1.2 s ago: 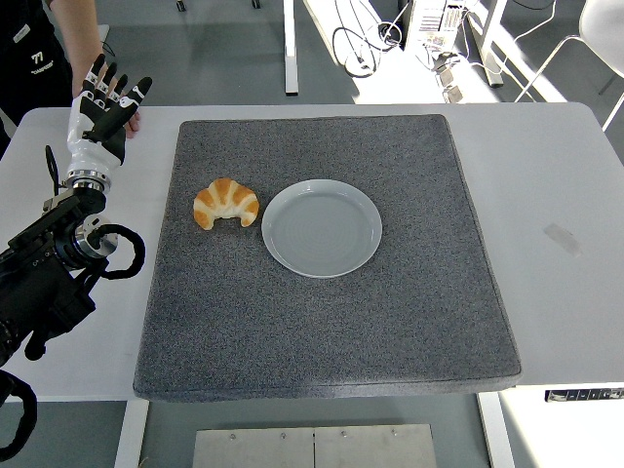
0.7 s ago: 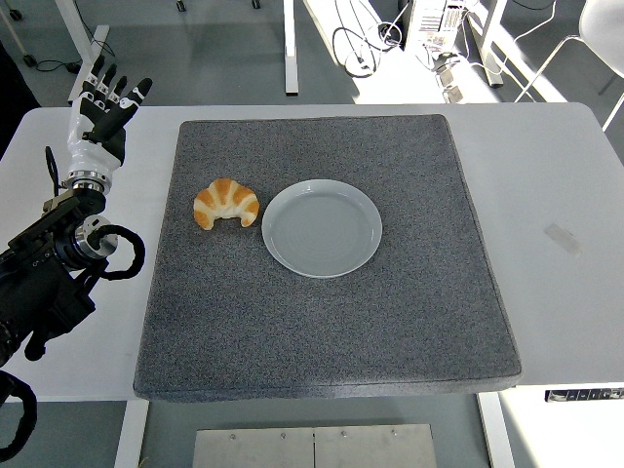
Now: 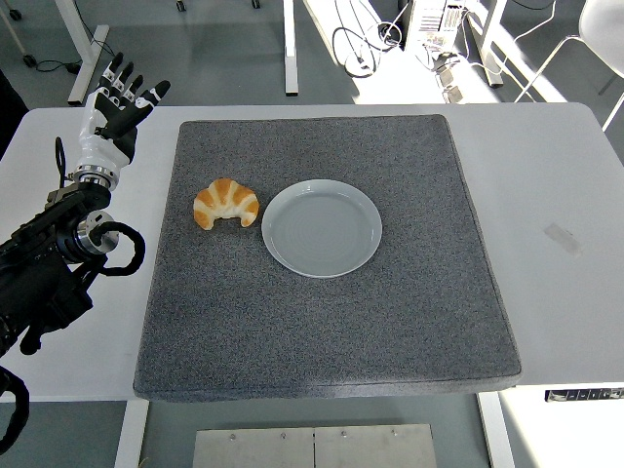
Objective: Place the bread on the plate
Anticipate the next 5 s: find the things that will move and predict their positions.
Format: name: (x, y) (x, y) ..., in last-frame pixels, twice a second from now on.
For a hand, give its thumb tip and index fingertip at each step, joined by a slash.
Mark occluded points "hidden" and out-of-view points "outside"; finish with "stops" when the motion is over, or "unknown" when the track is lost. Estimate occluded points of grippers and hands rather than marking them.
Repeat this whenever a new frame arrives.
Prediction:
black and white robot hand: (167, 84)/(121, 55) (188, 81)/(147, 34) (210, 119)/(192, 53) (222, 172)/(226, 104) (223, 189)/(235, 124) (224, 188)/(237, 128) (228, 202)/(243, 147) (219, 213)/(236, 163) (221, 216)/(237, 172) (223, 213)/(237, 182) (222, 207)/(236, 183)

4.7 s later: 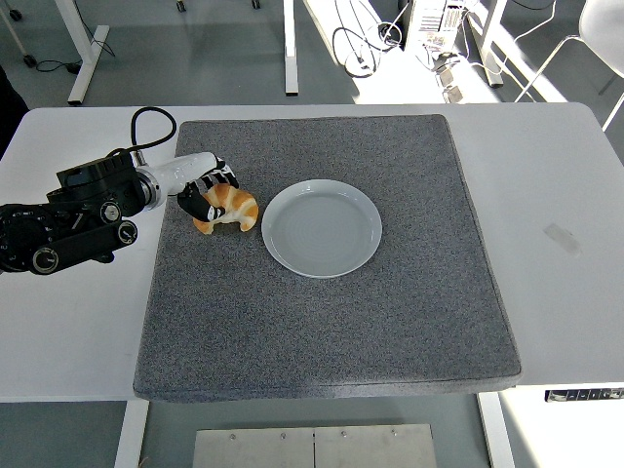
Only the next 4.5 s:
golden croissant: (225, 207) (223, 201) (211, 161) (235, 136) (294, 156) (317, 187) (313, 206) (317, 220) stops
black and white robot hand: (223, 211)/(237, 186) (221, 204)/(235, 181) (209, 165)/(222, 140) (233, 139)/(248, 113) (291, 160)/(309, 135) (314, 189)/(333, 165) (311, 208)/(329, 185) (315, 223)/(332, 201) (310, 209)/(332, 166) (274, 111)/(276, 59)

